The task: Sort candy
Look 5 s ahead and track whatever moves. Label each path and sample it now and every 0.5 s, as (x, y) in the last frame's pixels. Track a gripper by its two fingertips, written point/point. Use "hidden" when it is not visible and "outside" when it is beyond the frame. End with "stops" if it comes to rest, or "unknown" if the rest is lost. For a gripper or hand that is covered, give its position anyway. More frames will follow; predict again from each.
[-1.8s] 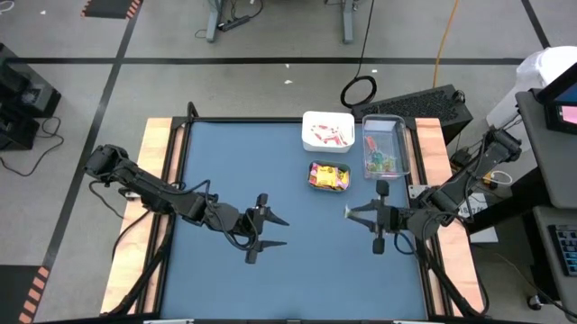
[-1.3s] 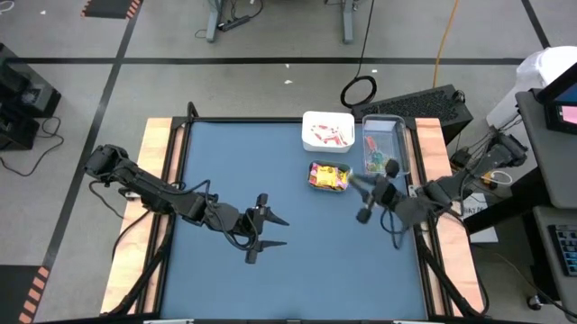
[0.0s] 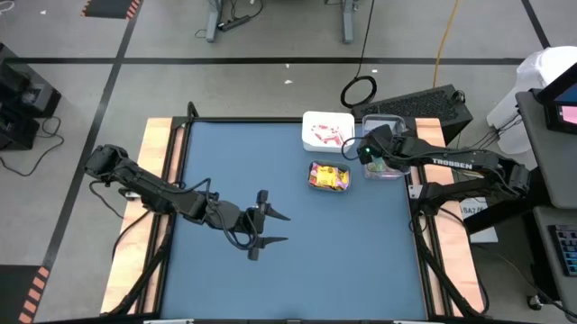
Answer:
robot's left gripper: (290, 220)/(288, 239) (290, 221)/(287, 239) (291, 224)/(288, 239) (289, 233)/(288, 236) (279, 222)/(279, 223) (257, 217)/(257, 217) (244, 211)/(244, 211) (241, 210)/(241, 210) (237, 205)/(237, 206) (231, 203)/(231, 204) (226, 202)/(226, 203)
robot's right gripper: (378, 141)/(383, 139) (364, 149)/(376, 142) (342, 200)/(344, 188) (344, 220)/(344, 219) (346, 222)/(346, 222) (347, 224)/(347, 224) (349, 228)/(349, 228) (352, 229)/(352, 229) (357, 225)/(357, 225) (361, 223)/(361, 223) (363, 222)/(363, 222)

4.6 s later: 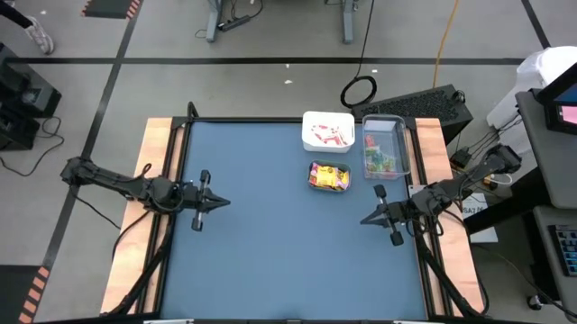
robot's right gripper: (361, 223)/(361, 223) (363, 222)/(363, 222) (363, 213)/(363, 213) (361, 209)/(361, 209) (360, 204)/(360, 204) (364, 202)/(364, 202) (363, 199)/(363, 199) stops

